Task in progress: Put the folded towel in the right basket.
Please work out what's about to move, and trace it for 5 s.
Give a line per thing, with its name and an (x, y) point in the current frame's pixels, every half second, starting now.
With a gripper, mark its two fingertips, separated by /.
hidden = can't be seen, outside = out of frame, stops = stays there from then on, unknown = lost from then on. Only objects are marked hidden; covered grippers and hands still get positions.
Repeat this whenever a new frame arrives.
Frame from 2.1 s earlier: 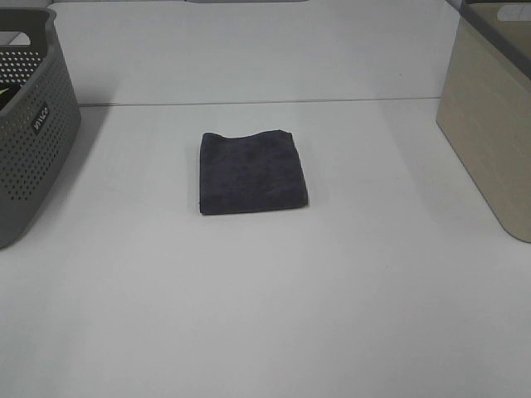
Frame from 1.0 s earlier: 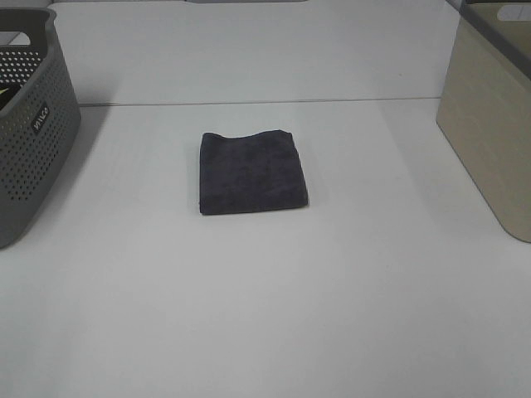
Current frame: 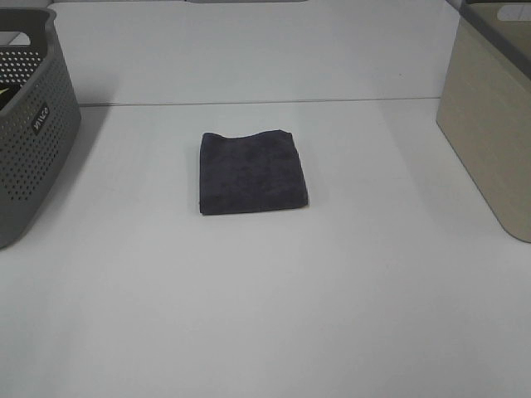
folded dark towel: (252, 172) (252, 172) (252, 172) (252, 172) (252, 172) (252, 172) (252, 172) (252, 172) (252, 172) (253, 172) (295, 127)
black robot gripper: outside outside outside outside outside (438, 65)/(477, 68) (346, 111)/(387, 118) (305, 148)/(340, 157) (283, 166)/(314, 170) (276, 173)/(292, 174) (304, 112)/(311, 112)

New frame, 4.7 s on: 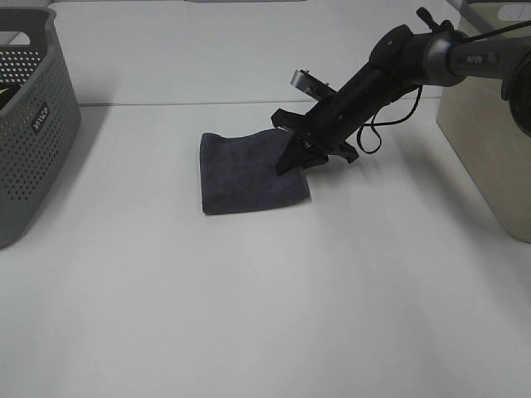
folded dark towel: (253, 172) (316, 104) (404, 38) (476, 18) (528, 50) hidden hidden hidden hidden hidden hidden
black robot gripper: (278, 173)/(285, 172) (318, 82)/(323, 82) outside outside outside outside outside outside outside outside outside

